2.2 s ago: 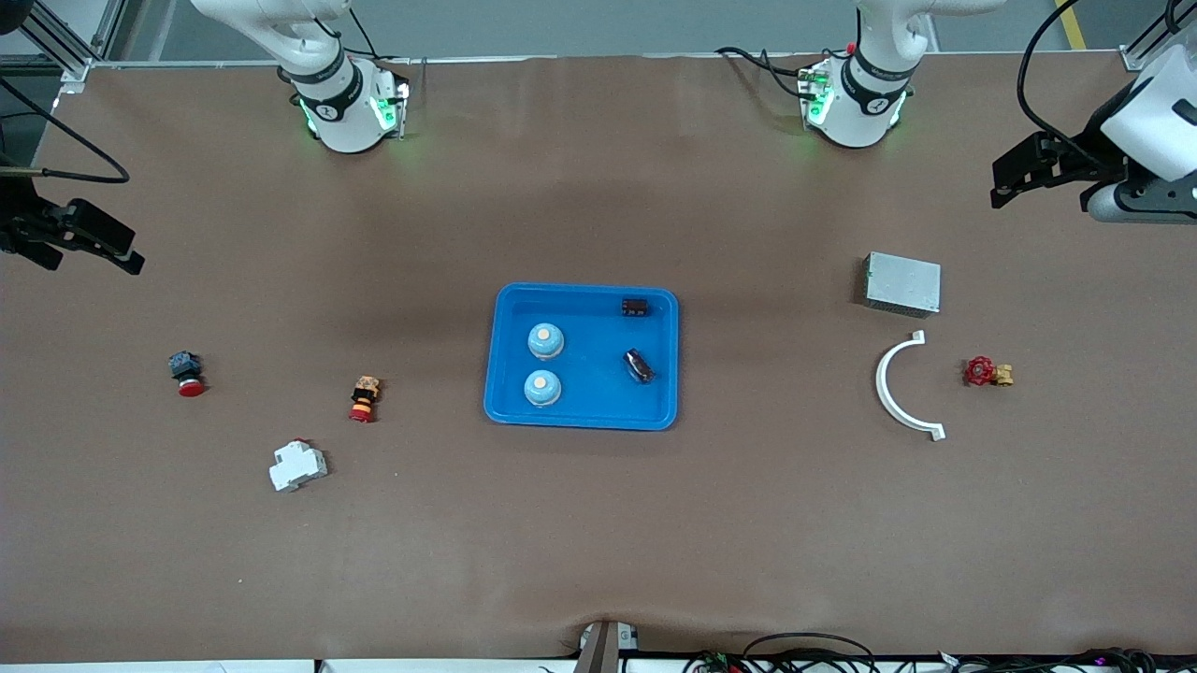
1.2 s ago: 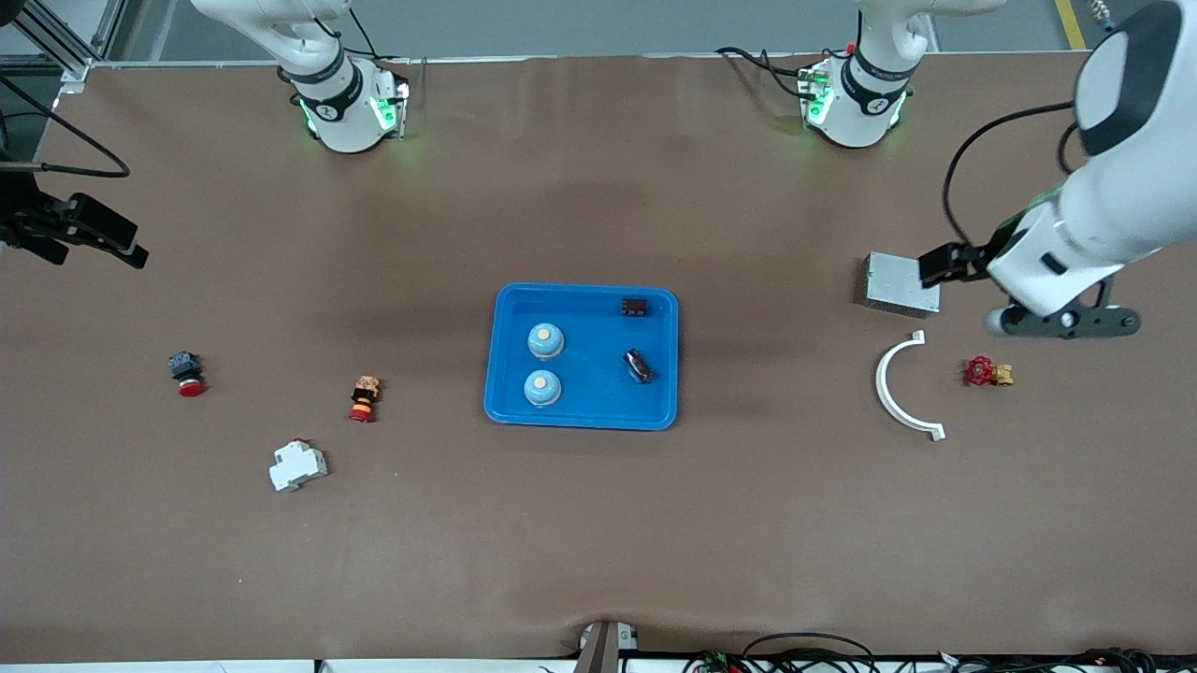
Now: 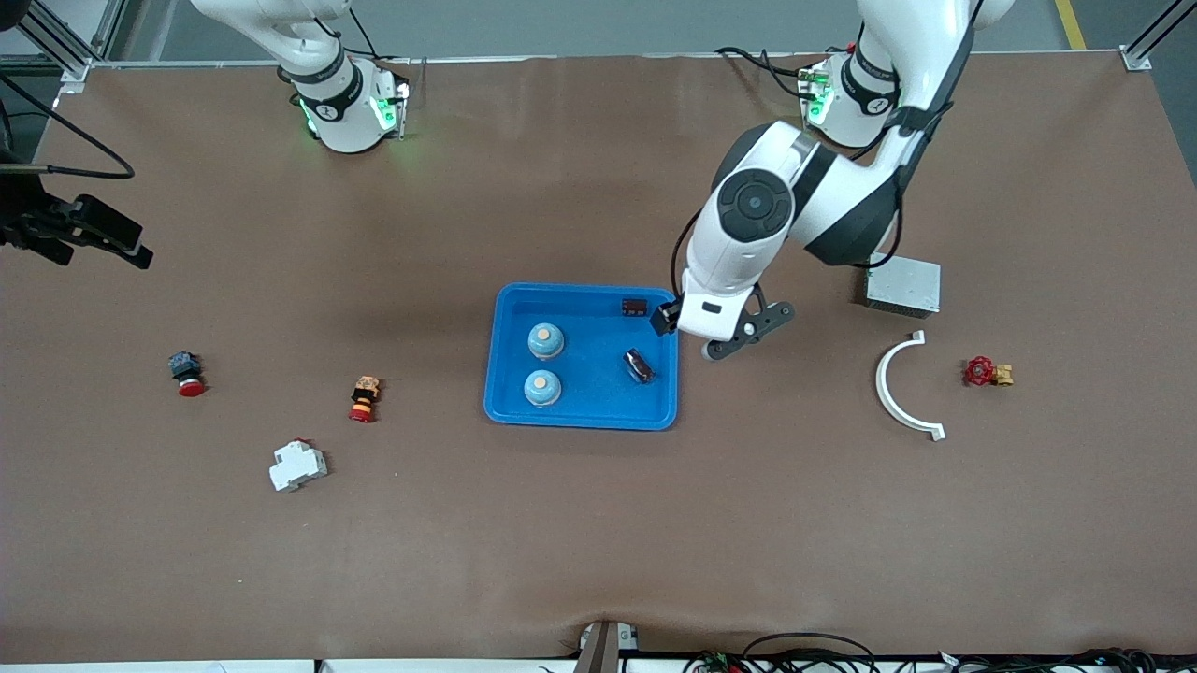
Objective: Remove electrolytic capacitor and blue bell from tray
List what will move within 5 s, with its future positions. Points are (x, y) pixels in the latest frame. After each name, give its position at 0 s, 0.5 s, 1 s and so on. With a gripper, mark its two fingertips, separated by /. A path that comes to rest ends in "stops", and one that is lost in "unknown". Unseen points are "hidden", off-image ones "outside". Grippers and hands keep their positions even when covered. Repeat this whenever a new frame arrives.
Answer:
light blue bell: (542, 387) (542, 387) (542, 387) (542, 387) (542, 387) (541, 388) (541, 389) (522, 390) (485, 392) (396, 391) (301, 382)
dark cylindrical capacitor: (638, 365) hidden hidden hidden hidden (656, 370) (743, 385) (826, 394) (882, 397) (915, 398) (926, 400)
robot's left gripper: (671, 328)/(719, 301) (641, 347)/(680, 319) (611, 371)/(640, 347) (615, 373)/(640, 352) (627, 365)/(648, 349) (642, 373)/(654, 363) (743, 384)/(756, 371) (842, 397)/(856, 384) (889, 397)/(902, 385) (911, 391)/(925, 380) (918, 393)/(932, 381)
robot's right gripper: (75, 259)/(148, 262) (193, 293)/(257, 295) (350, 338)/(404, 349) (452, 350)/(499, 365) (493, 359)/(537, 376) (514, 370)/(557, 389) (516, 375)/(558, 394) (527, 381)/(557, 394) (515, 371)/(546, 386) (369, 386)/(407, 392) (273, 372)/(308, 369)

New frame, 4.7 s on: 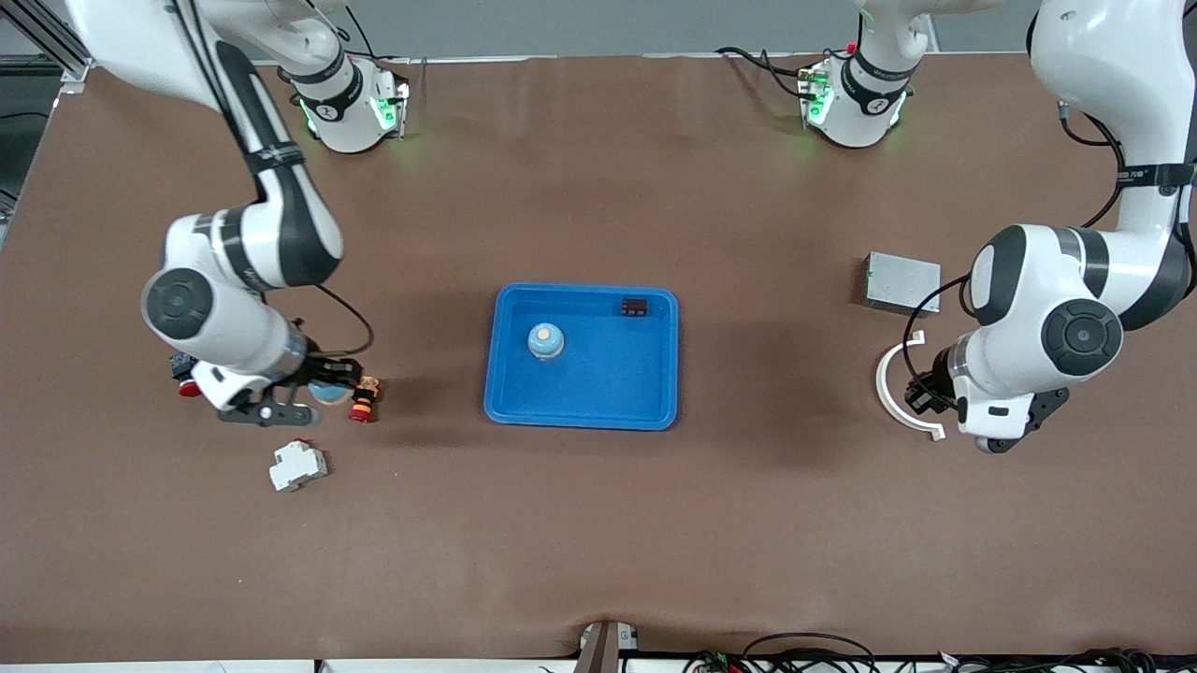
light blue bell: (331, 389) (274, 376) (259, 372) (273, 372) (287, 375) stops
dark cylindrical capacitor: (920, 398) (930, 401) (929, 403) (907, 405) (885, 409) (881, 411) (909, 404) (934, 392) stops
robot's left gripper: (914, 392)/(928, 380) (927, 394)/(942, 383) (928, 401)/(943, 389) (902, 402)/(916, 389) (883, 399)/(896, 387) (880, 401)/(893, 389) (921, 401)/(933, 389) (927, 391)/(943, 378) (895, 399)/(934, 365) (751, 367)/(793, 336) (639, 343)/(686, 328)
robot's right gripper: (311, 381)/(349, 382) (249, 369)/(282, 364) (247, 370)/(279, 365) (261, 371)/(291, 366) (273, 377)/(304, 371) (280, 377)/(310, 371) (268, 381)/(312, 372) (272, 367)/(322, 368) (383, 345)/(433, 359) (461, 332)/(506, 351) (507, 327)/(548, 347)

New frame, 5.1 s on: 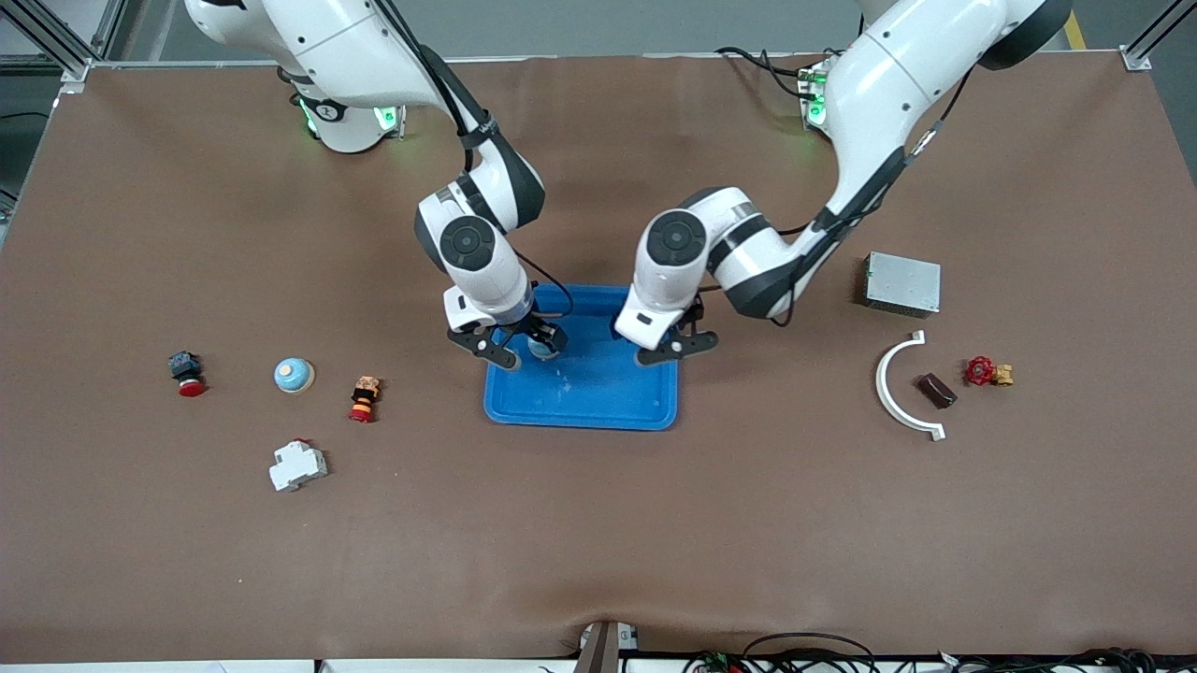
light blue bell: (544, 340) (544, 340) (534, 347) (525, 354) (416, 379) (285, 398) (250, 411) (225, 424) (209, 434) (207, 440) (206, 445)
small black component: hidden hidden hidden hidden hidden (774, 393) (800, 397) (829, 401) (847, 403) stops
robot's left gripper: (631, 338)/(679, 325) (613, 318)/(654, 312) (612, 312)/(649, 307) (616, 313)/(641, 309) (668, 358)/(696, 349) (775, 396)/(801, 381) (836, 408)/(858, 391) (847, 417)/(869, 400) (870, 438)/(915, 409) (932, 403)/(998, 380) (994, 363)/(1074, 349)
robot's right gripper: (512, 327)/(553, 346) (521, 327)/(561, 347) (529, 338)/(559, 352) (518, 342)/(548, 358) (405, 376)/(440, 385) (263, 404)/(300, 401) (204, 411)/(241, 402) (196, 432)/(233, 420) (195, 439)/(229, 425) (190, 448)/(224, 434) (191, 451)/(224, 436)

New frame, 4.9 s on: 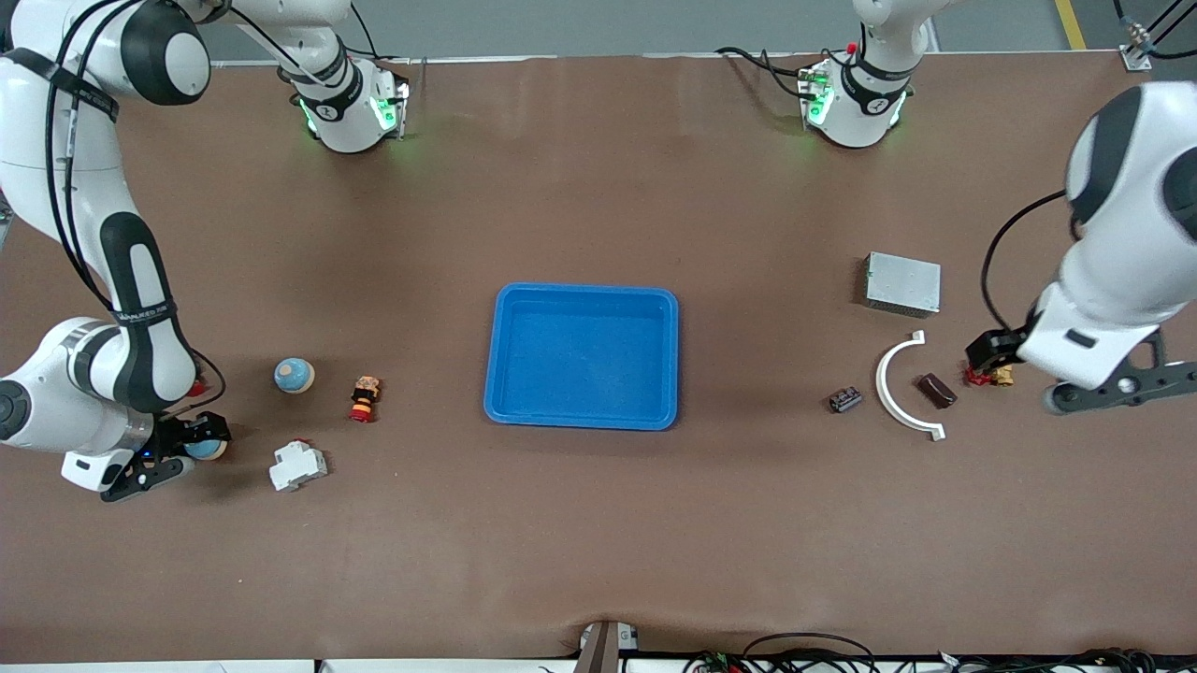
robot's left gripper: (988, 368)/(1067, 353) (1033, 299)/(1116, 291) (1008, 224)/(1090, 217) (981, 216)/(1063, 212) (1004, 219)/(1084, 212) (984, 217)/(1065, 212) (988, 215)/(1068, 209) (992, 216)/(1071, 210) (993, 224)/(1074, 218) stops
robot's right gripper: (191, 451)/(224, 436) (191, 453)/(225, 439) (181, 458)/(228, 438) (172, 461)/(222, 441) (155, 451)/(217, 439) (81, 394)/(153, 389) (38, 344)/(117, 340) (14, 312)/(96, 309) (18, 309)/(99, 306) (27, 282)/(106, 279) (33, 268)/(111, 264)

